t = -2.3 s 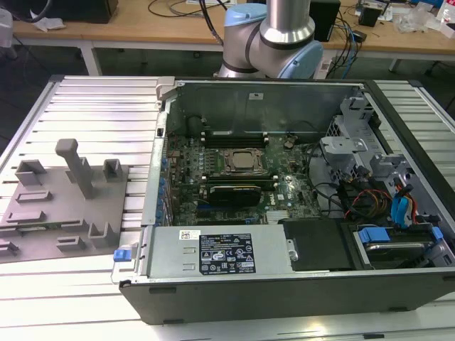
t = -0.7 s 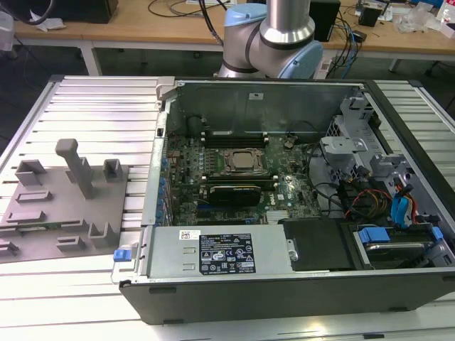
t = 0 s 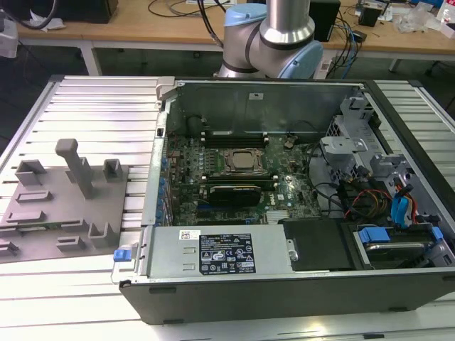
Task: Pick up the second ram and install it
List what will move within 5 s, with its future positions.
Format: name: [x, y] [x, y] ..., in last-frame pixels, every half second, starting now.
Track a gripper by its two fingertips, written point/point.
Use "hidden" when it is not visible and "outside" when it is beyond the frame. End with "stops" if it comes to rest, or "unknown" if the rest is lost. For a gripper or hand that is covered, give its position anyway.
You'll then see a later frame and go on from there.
gripper: outside outside outside outside outside outside outside [10, 155]/[0, 169] [12, 158]/[1, 172] [14, 161]/[4, 176] [16, 163]/[6, 179]

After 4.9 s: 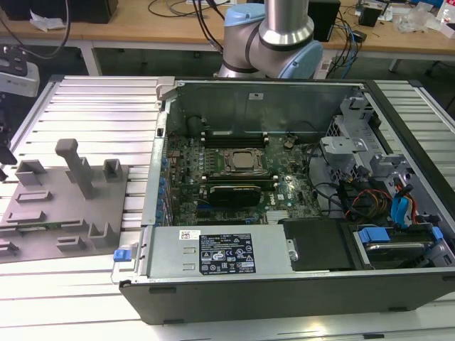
gripper: [16, 163]/[6, 178] [17, 164]/[7, 180] [18, 165]/[8, 181] [18, 166]/[9, 183] [20, 168]/[9, 184] [21, 169]/[10, 185] [21, 171]/[11, 186] [22, 172]/[12, 187] [24, 174]/[14, 189] [25, 175]/[15, 190] [26, 176]/[16, 192]

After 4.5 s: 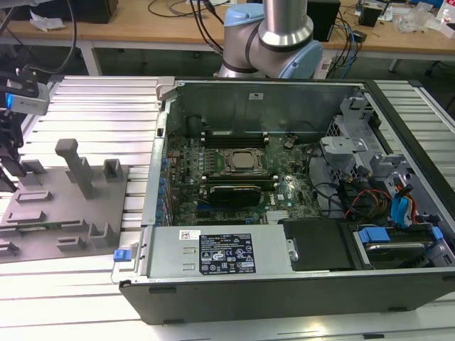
gripper: [25, 175]/[15, 190] [26, 176]/[16, 192] [28, 178]/[18, 194] [29, 180]/[20, 195] [30, 181]/[21, 197] [32, 183]/[23, 198] [33, 184]/[24, 200] [34, 186]/[25, 202] [35, 188]/[26, 204] [36, 190]/[28, 206] [37, 192]/[29, 208]

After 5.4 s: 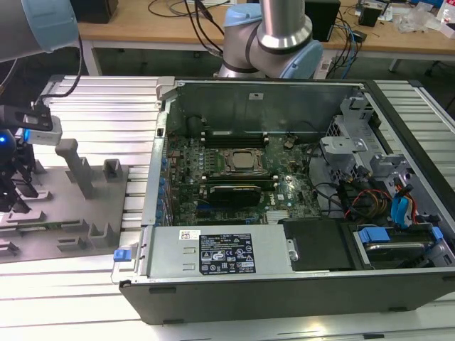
gripper: [37, 196]/[28, 212] [40, 205]/[31, 221] [42, 211]/[34, 227] [45, 215]/[38, 231] [45, 218]/[40, 229] [44, 222]/[42, 227] stops

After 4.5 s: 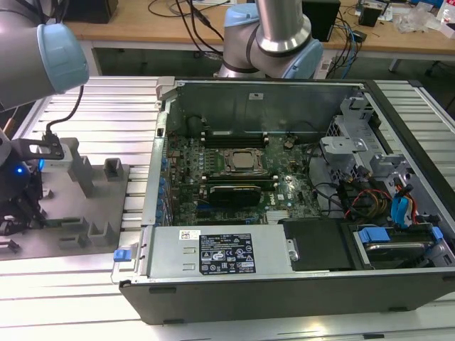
green RAM stick: [42, 224] [40, 223] [39, 221] [37, 219] [36, 217] [35, 215] [33, 213] [31, 211] [29, 208] [27, 205] [26, 201]
gripper: [44, 222]/[43, 226] [43, 220]/[41, 224] [41, 219]/[40, 223] [40, 217]/[39, 221] [39, 215]/[37, 219] [37, 213]/[36, 217] [36, 210]/[34, 215] [34, 208]/[33, 212] [32, 205]/[31, 210] [31, 202]/[29, 206] [29, 198]/[28, 203]

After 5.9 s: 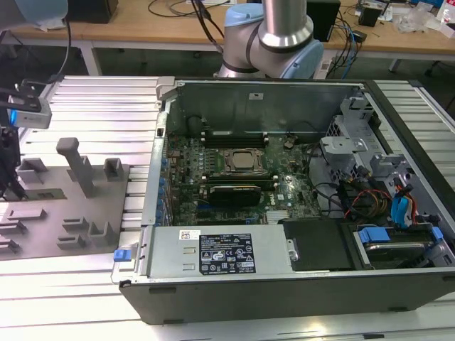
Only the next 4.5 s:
green RAM stick: [22, 195] [14, 183] [10, 177] [8, 173] [6, 169] [4, 166] [3, 163] [2, 160] [1, 155] [0, 150]
gripper: [25, 193]/[23, 198] [16, 181]/[15, 185] [12, 175]/[11, 179] [9, 171]/[7, 175] [6, 168]/[4, 172] outside outside outside outside outside

